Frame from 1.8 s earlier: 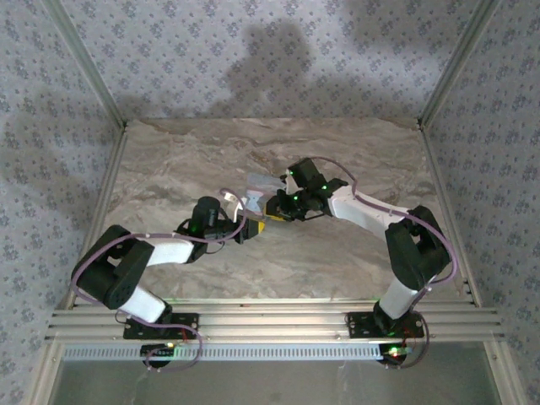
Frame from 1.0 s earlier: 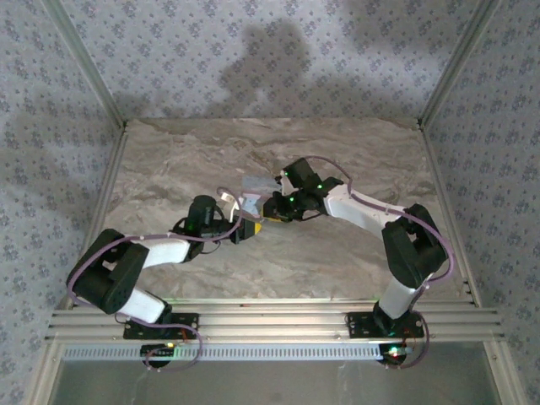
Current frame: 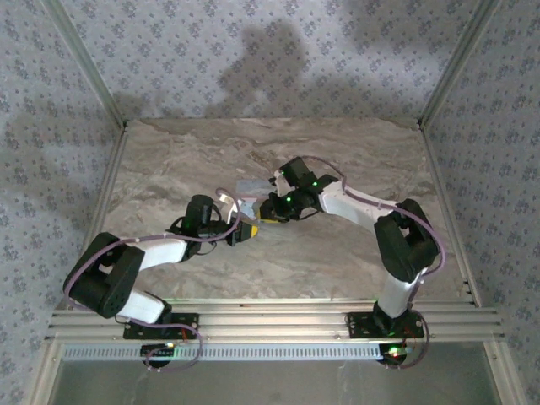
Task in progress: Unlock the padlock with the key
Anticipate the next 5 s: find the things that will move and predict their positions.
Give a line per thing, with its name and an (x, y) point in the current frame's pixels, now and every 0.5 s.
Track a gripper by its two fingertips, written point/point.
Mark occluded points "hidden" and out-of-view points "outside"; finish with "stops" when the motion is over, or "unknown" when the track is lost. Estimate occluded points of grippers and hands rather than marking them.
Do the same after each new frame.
light blue tin box: (264, 201) (267, 203) (271, 204) (273, 207) (274, 208) (274, 207) (271, 206) (266, 204) (262, 202) stops
small blue padlock: hidden hidden hidden (269, 229) (264, 230) (261, 230) (259, 228) (255, 226) (251, 224) stops
small silver key: (257, 223) hidden hidden (262, 230) (259, 232) (258, 234) hidden hidden hidden hidden hidden
robot's left gripper: (256, 228)/(256, 228) (252, 223)/(252, 223) (256, 222)/(256, 222) (259, 229)/(259, 229) (260, 235)/(260, 235) stops
robot's right gripper: (260, 219)/(263, 220) (260, 220)/(262, 221) (261, 229)/(261, 229) (277, 227)/(277, 227) (268, 230)/(280, 236) (267, 226)/(277, 235) (267, 225)/(275, 233) (263, 223)/(270, 231) (262, 226)/(265, 228) stops

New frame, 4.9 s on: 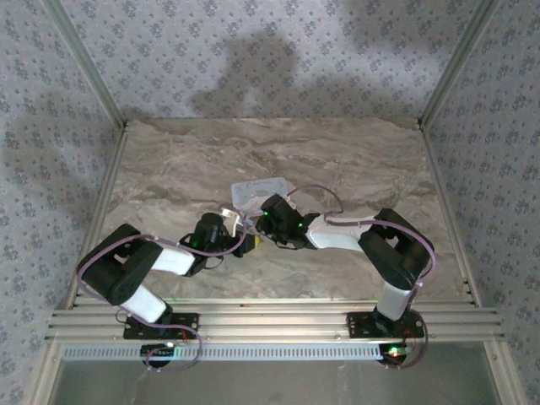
light blue tin box: (261, 202) (260, 200) (259, 199) (258, 199) (259, 198) (259, 198) (258, 197) (256, 197) (253, 196) (269, 200) (286, 203)
robot's left gripper: (257, 238)/(257, 238) (257, 235)/(257, 235) (254, 235)/(254, 235) (256, 230)/(256, 230) (255, 230)/(255, 230) (255, 228)/(255, 228) (255, 228)/(255, 228) (255, 228)/(255, 228) (250, 227)/(254, 227) (247, 218)/(252, 218) (251, 210)/(257, 210)
robot's right gripper: (260, 226)/(264, 228) (259, 224)/(263, 226) (257, 225)/(261, 227) (257, 223)/(261, 225) (256, 225)/(268, 231) (260, 222)/(272, 230) (258, 219)/(268, 227) (256, 217)/(264, 224) (256, 218)/(257, 219) (274, 225)/(276, 226) (272, 226)/(274, 228)

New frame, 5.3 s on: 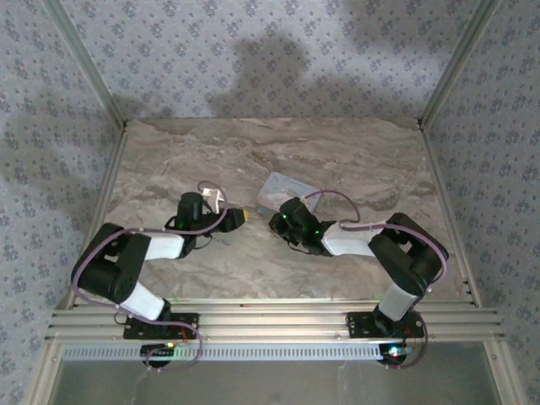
light blue tin box: (288, 201) (288, 196) (288, 195) (286, 195) (286, 195) (285, 196) (283, 198) (282, 200) (281, 202) (276, 202) (271, 201)
small silver key: (270, 231) (262, 219) (262, 218) hidden hidden hidden hidden hidden (262, 234) hidden hidden
robot's left gripper: (242, 215)/(247, 214) (259, 226)/(262, 225) (260, 224)/(263, 223) (262, 222)/(265, 221) (265, 221)/(266, 221) (266, 224)/(266, 224) (267, 230)/(267, 231) (266, 231)/(266, 231) (262, 233)/(262, 233) (257, 232)/(257, 233) (255, 228)/(255, 228)
robot's right gripper: (273, 222)/(276, 224) (268, 214)/(270, 217) (268, 214)/(270, 216) (267, 213)/(269, 216) (266, 214)/(268, 216) (267, 216)/(269, 219) (267, 222)/(269, 224) (265, 216)/(278, 226) (269, 215)/(282, 224) (263, 216)/(276, 224) (262, 219)/(275, 227)

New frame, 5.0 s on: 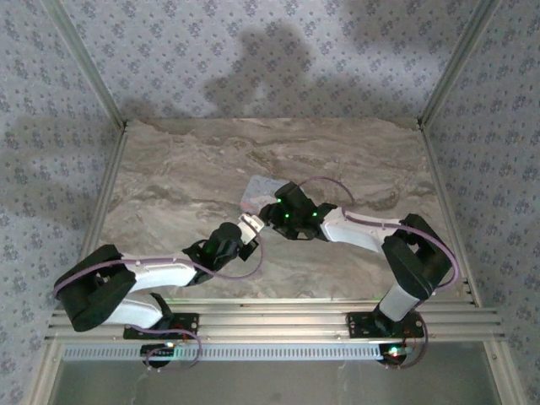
light blue tin box: (271, 201) (271, 201) (271, 201) (269, 198) (270, 200) (272, 204) (277, 202) (280, 201) (284, 199) stops
small silver key: hidden hidden hidden hidden hidden (274, 242) (281, 237) (288, 234) (294, 231) hidden hidden
robot's left gripper: (255, 228)/(255, 228) (258, 228)/(258, 228) (259, 228)/(259, 228) (260, 228)/(260, 228) (253, 226)/(258, 231) (234, 221)/(241, 225) (235, 225)/(242, 228) (236, 218)/(244, 221) stops
robot's right gripper: (262, 219)/(275, 227) (263, 221)/(274, 228) (256, 219)/(269, 226) (261, 222)/(261, 222) (265, 226)/(266, 226) (274, 233)/(275, 233) (281, 229)/(281, 229) (297, 224)/(298, 224) (294, 226)/(294, 226) (295, 222)/(295, 222) (300, 216)/(300, 217)

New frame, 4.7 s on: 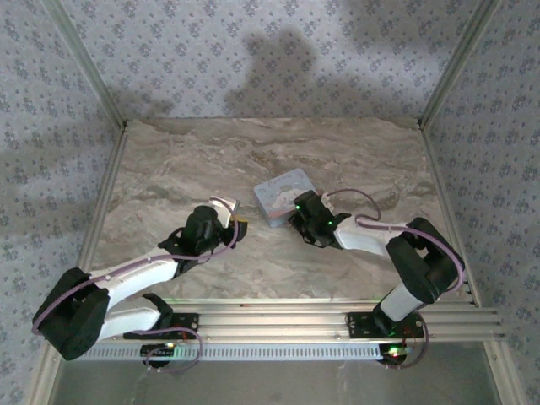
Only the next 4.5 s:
small silver key: hidden hidden (305, 215) (244, 209) (196, 206) (198, 213) hidden hidden (198, 213) (198, 213)
robot's left gripper: (238, 218)/(246, 222) (236, 218)/(245, 222) (210, 210)/(233, 215) (157, 206)/(188, 197) (140, 223)/(172, 212) (149, 226)/(180, 216) (166, 216)/(195, 210) (163, 202)/(194, 203) (156, 198)/(186, 199) (155, 197)/(184, 196)
robot's right gripper: (296, 220)/(297, 220) (302, 216)/(302, 216) (312, 206)/(313, 206) (239, 176)/(239, 176) (195, 196)/(196, 196) (189, 198)/(207, 199) (251, 165)/(283, 163) (353, 199)/(386, 202) (375, 201)/(406, 208) (367, 195)/(396, 199)

